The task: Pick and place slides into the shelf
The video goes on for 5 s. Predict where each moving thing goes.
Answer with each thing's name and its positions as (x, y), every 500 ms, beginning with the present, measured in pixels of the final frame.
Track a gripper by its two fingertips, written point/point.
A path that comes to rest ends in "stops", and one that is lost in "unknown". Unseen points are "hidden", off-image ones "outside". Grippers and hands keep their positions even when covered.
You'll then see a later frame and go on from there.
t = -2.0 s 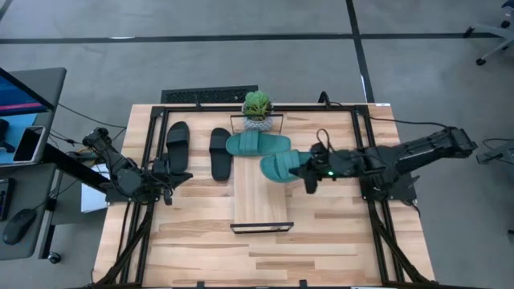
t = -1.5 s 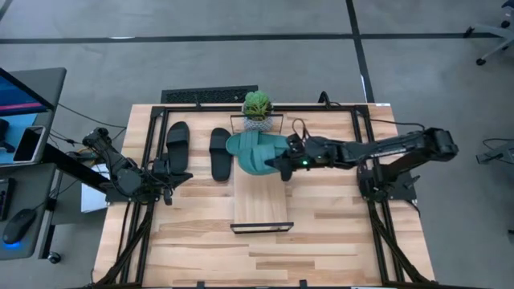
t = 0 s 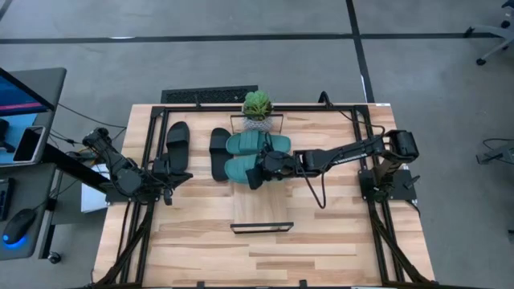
robot's right gripper: (247, 171)/(247, 171) (246, 171)/(246, 171) (249, 171)/(249, 171) (250, 165)/(250, 165) (249, 167)/(249, 167) (243, 171)/(243, 171) (245, 167)/(245, 167) (245, 166)/(246, 165) (244, 168)/(249, 165) (249, 167)/(255, 163) (249, 169)/(255, 165)

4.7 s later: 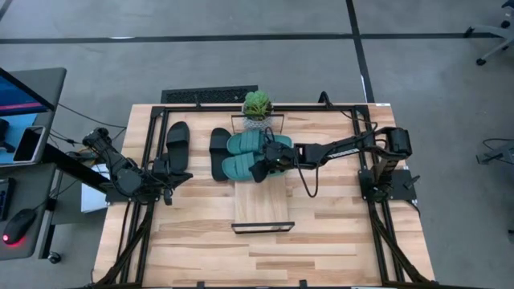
robot's left gripper: (192, 176)/(192, 176) (192, 176)/(192, 176) (192, 176)/(192, 176) (192, 176)/(192, 176) (192, 175)/(192, 175) (187, 166)/(187, 166) (188, 150)/(188, 150) (187, 158)/(187, 158) (191, 149)/(194, 152) stops
robot's right gripper: (249, 169)/(255, 165) (250, 166)/(256, 162) (261, 155)/(267, 149) (281, 146)/(288, 140) (281, 150)/(287, 145) (285, 156)/(290, 150) (289, 162)/(293, 156) (300, 159)/(304, 153) (306, 159)/(310, 152) (315, 154)/(323, 146) (322, 144)/(331, 138)

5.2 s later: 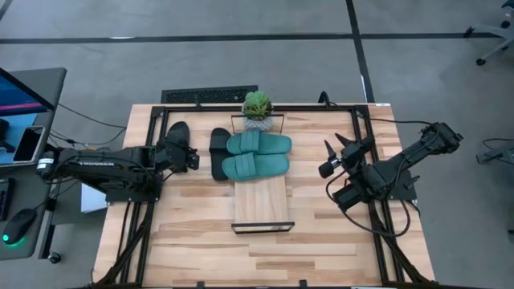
robot's left gripper: (189, 147)/(195, 150) (186, 142)/(193, 145) (192, 143)/(198, 146) (192, 143)/(197, 149) (196, 142)/(203, 144) (195, 147)/(201, 145) (189, 145)/(194, 143) (176, 147)/(181, 144) (178, 147)/(183, 143) (180, 147)/(185, 143) (180, 143)/(184, 138)
robot's right gripper: (326, 140)/(335, 134) (328, 139)/(337, 133) (336, 134)/(345, 128) (340, 133)/(349, 128) (341, 134)/(350, 129) (341, 135)/(349, 130) (341, 136)/(349, 131) (342, 136)/(350, 130) (345, 134)/(353, 127) (354, 127)/(361, 121) (355, 126)/(362, 120)

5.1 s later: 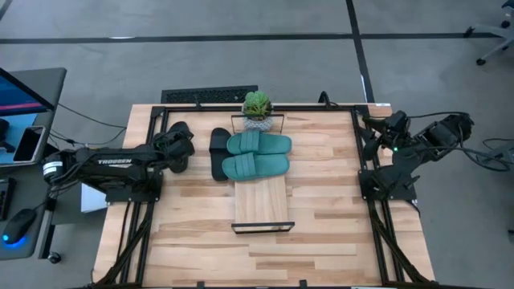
black slide sandal: (177, 147) (177, 144) (179, 140) (181, 138) (179, 139) (175, 137) (175, 134) (186, 137) (203, 148) (220, 159) (235, 171)
robot's left gripper: (179, 142)/(183, 137) (175, 137)/(179, 132) (182, 135)/(182, 135) (185, 134)/(185, 134) (182, 136)/(182, 136) (181, 134)/(181, 134) (180, 132)/(180, 132) (184, 133)/(184, 133) (198, 144)/(198, 144) (220, 160)/(220, 160) (235, 173)/(235, 173)
robot's right gripper: (355, 126)/(362, 120) (355, 126)/(362, 120) (354, 128)/(360, 122) (354, 129)/(359, 123) (354, 129)/(360, 123) (354, 129)/(360, 123) (354, 129)/(360, 123) (354, 129)/(359, 123) (353, 131)/(358, 126) (352, 133)/(358, 127) (352, 136)/(357, 130)

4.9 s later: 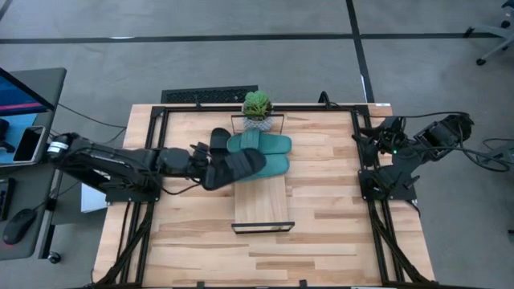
black slide sandal: (233, 169) (243, 181) (253, 190) (258, 193) stops
robot's left gripper: (232, 171)/(232, 171) (246, 185)/(246, 185) (247, 192)/(247, 192) (257, 198)/(257, 198) (256, 196)/(256, 196) (256, 192)/(256, 192) (259, 194)/(259, 194) (258, 188)/(258, 188) (257, 186)/(259, 187) (256, 190)/(260, 192) (247, 186)/(250, 190)

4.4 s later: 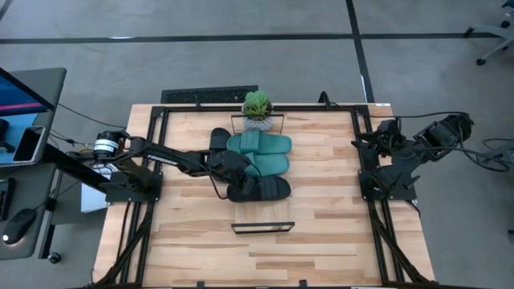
robot's left gripper: (257, 189)/(260, 191) (250, 190)/(253, 193) (216, 162)/(221, 169) (204, 155)/(209, 164) (205, 152)/(206, 161) (207, 147)/(209, 156) (211, 143)/(213, 151) (211, 144)/(212, 152) (213, 143)/(213, 151) (212, 141)/(212, 146) (203, 146)/(203, 146)

